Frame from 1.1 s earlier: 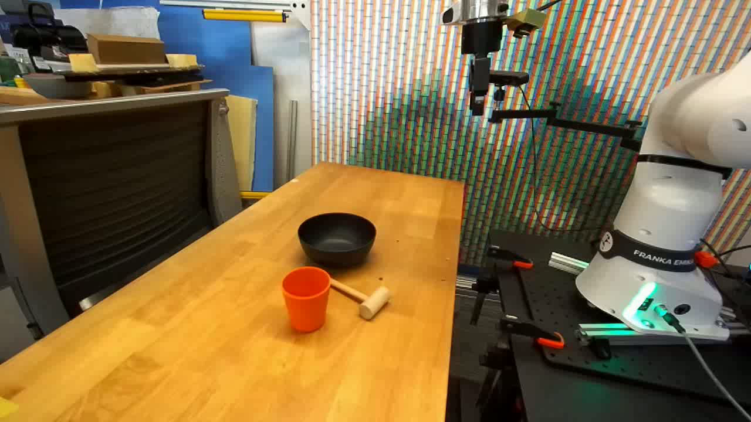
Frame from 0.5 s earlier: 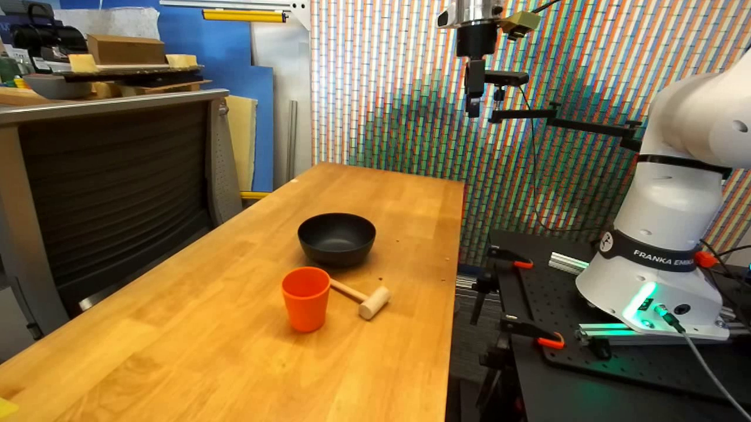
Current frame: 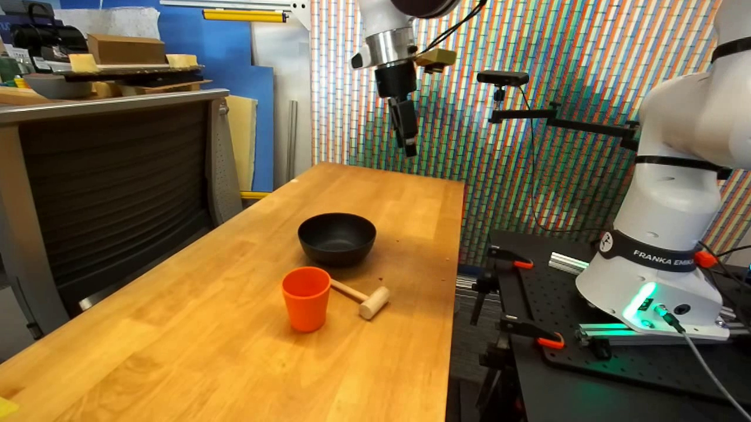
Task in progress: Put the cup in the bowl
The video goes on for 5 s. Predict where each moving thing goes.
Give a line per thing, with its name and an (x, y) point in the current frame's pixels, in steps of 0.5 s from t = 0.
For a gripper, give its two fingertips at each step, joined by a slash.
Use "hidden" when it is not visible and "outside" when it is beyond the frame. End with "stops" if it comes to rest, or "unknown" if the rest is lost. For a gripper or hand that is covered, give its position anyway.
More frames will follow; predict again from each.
orange cup: (306, 298) (306, 298) (306, 298) (306, 298) (306, 298) (306, 298) (302, 293) (298, 277) (291, 240) (296, 201) (322, 208)
gripper: (403, 147)/(412, 156) (338, 192)/(354, 204) (299, 230)/(319, 242) (282, 243)/(301, 252) (273, 258)/(291, 268) (282, 268)/(299, 277) (291, 274)/(299, 278) (296, 269)/(297, 269) (287, 222)/(288, 222) (296, 179)/(296, 180) (327, 194)/(327, 195)

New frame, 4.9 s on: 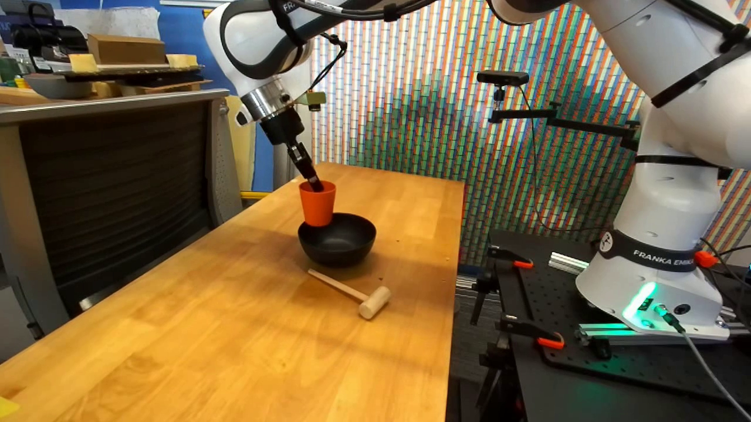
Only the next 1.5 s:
orange cup: (318, 203) (333, 224) (337, 231) (337, 231)
gripper: (320, 188)/(320, 189) (336, 207)/(336, 208) (331, 201)/(334, 210) (326, 161)/(330, 173)

